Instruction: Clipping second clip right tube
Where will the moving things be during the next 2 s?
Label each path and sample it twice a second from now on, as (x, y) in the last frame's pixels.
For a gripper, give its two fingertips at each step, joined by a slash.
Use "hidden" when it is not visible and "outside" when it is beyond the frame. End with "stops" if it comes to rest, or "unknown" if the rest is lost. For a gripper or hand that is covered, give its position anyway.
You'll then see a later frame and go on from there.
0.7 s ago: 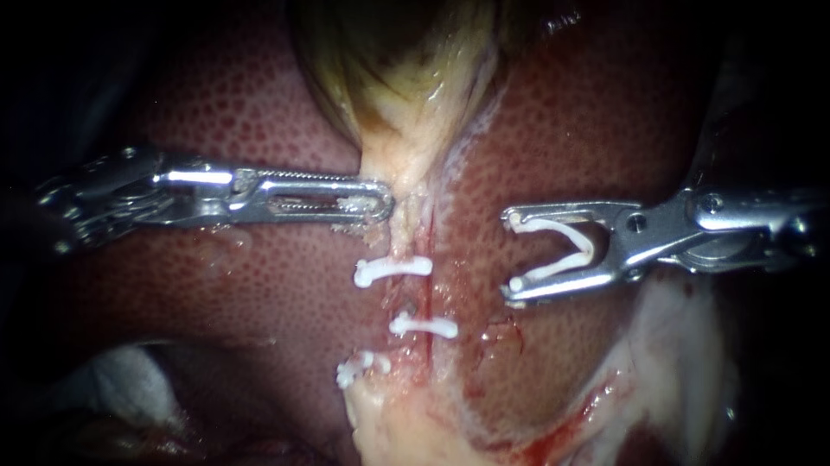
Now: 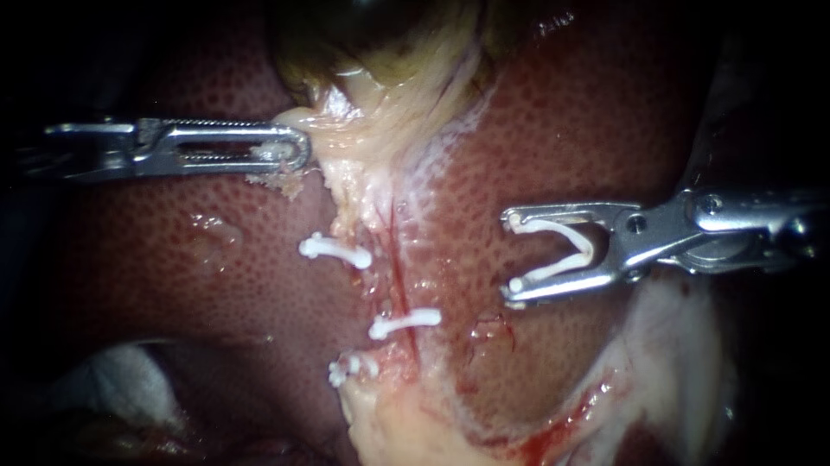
white surgical clip: (554, 250) (481, 278) (419, 303) (401, 314) (390, 321)
left gripper: (310, 150)/(305, 140) (310, 158)/(304, 147) (310, 165)/(304, 153) stops
right gripper: (503, 215)/(503, 296) (442, 248)/(435, 317) (389, 280)/(378, 334) (367, 306)/(361, 339) (354, 322)/(351, 342)

